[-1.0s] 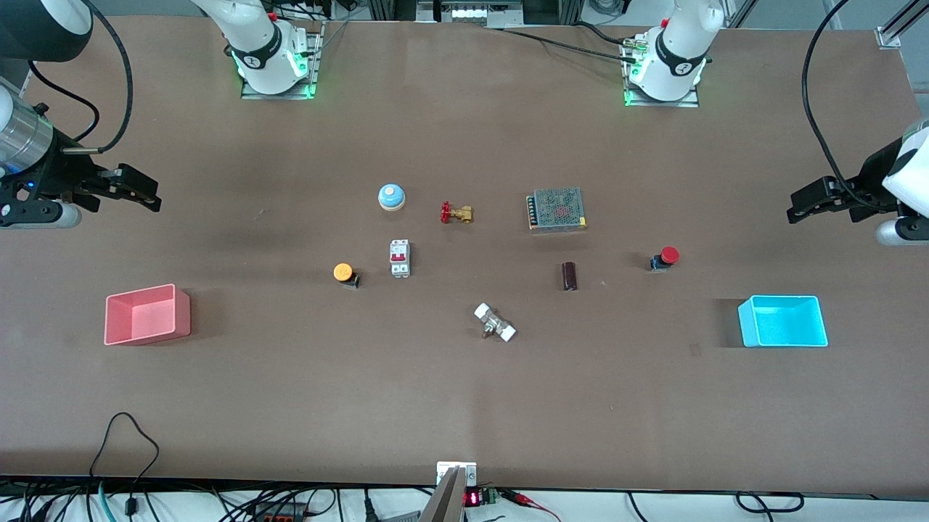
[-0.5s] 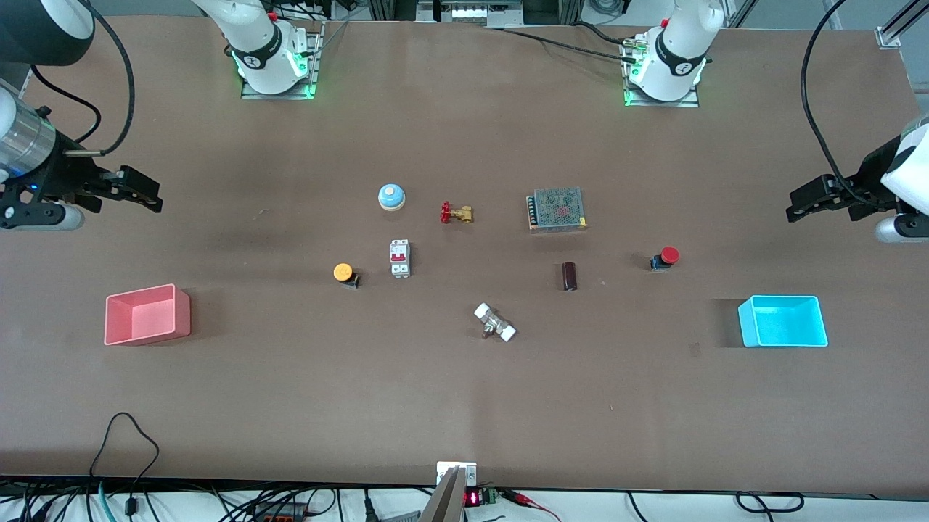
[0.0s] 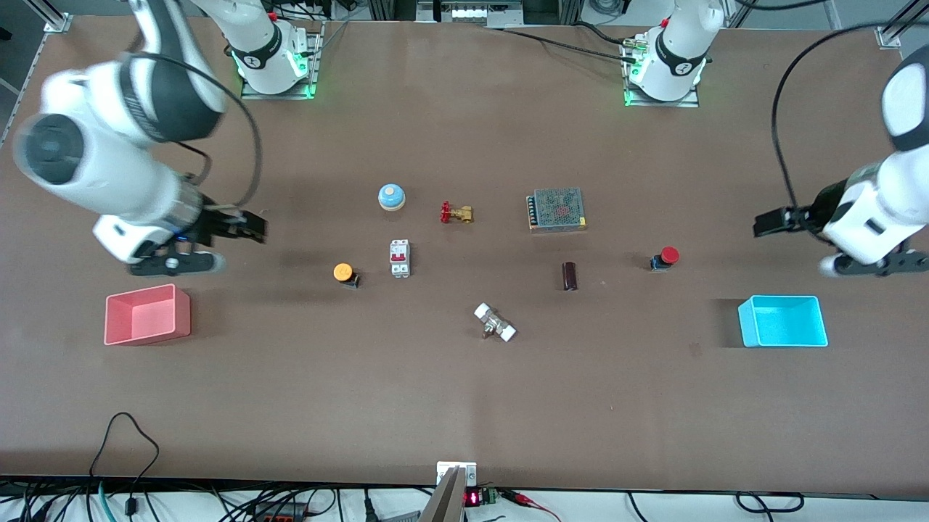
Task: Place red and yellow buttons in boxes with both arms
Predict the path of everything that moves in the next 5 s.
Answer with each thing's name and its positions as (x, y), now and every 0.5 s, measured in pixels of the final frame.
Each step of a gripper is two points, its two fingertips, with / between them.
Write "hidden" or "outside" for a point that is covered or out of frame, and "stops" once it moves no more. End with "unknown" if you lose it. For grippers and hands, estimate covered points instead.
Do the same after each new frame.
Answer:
yellow button: (345, 274) (345, 274) (345, 274) (345, 274) (345, 274) (345, 274) (345, 274) (306, 280) (252, 287) (179, 297) (128, 306)
red button: (665, 258) (665, 258) (665, 258) (665, 258) (665, 258) (665, 258) (665, 258) (703, 261) (738, 271) (769, 290) (790, 306)
robot's left gripper: (756, 231)/(808, 228) (710, 264)/(754, 264) (671, 259)/(709, 258) (646, 259)/(682, 258) (643, 259)/(679, 257) (643, 259)/(675, 258) (647, 257)/(665, 256) (658, 263)/(674, 262) (744, 266)/(762, 263) (781, 289)/(798, 287) (772, 304)/(789, 303)
robot's right gripper: (210, 241)/(257, 238) (272, 258)/(314, 259) (312, 275)/(350, 278) (320, 278)/(358, 282) (323, 281)/(359, 283) (329, 282)/(359, 283) (339, 281)/(358, 282) (328, 290)/(345, 290) (206, 288)/(227, 285) (112, 291)/(133, 285) (125, 324)/(144, 317)

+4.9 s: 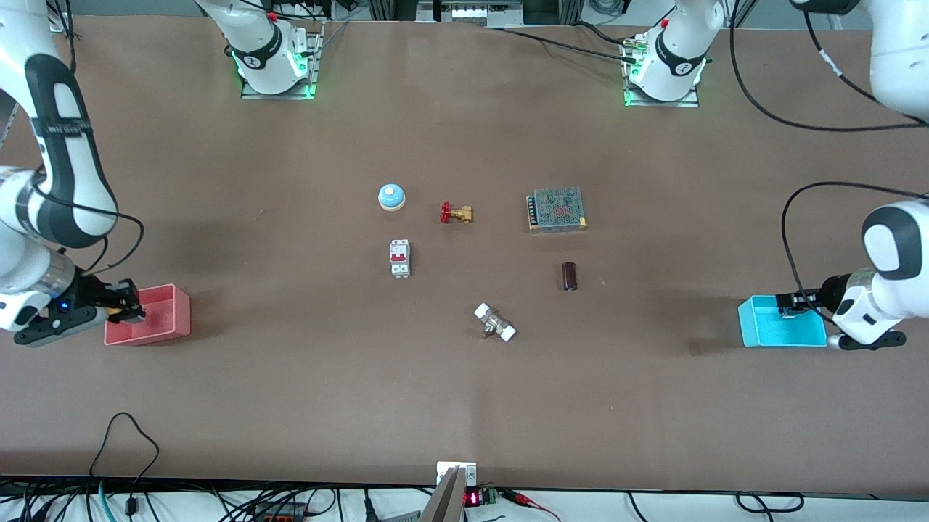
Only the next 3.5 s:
yellow button: (126, 304) (133, 309) (140, 314) (144, 317) stops
robot's left gripper: (778, 302)/(794, 300) (768, 311)/(785, 310) (763, 316)/(780, 315) (773, 326)/(812, 325) (785, 324)/(831, 327) (770, 282)/(821, 285) (786, 246)/(839, 249) (778, 242)/(830, 240)
robot's right gripper: (119, 319)/(139, 311) (131, 330)/(150, 324) (141, 329)/(159, 323) (141, 329)/(161, 322) (123, 333)/(164, 319) (76, 299)/(125, 285) (93, 242)/(150, 235) (78, 205)/(137, 199)

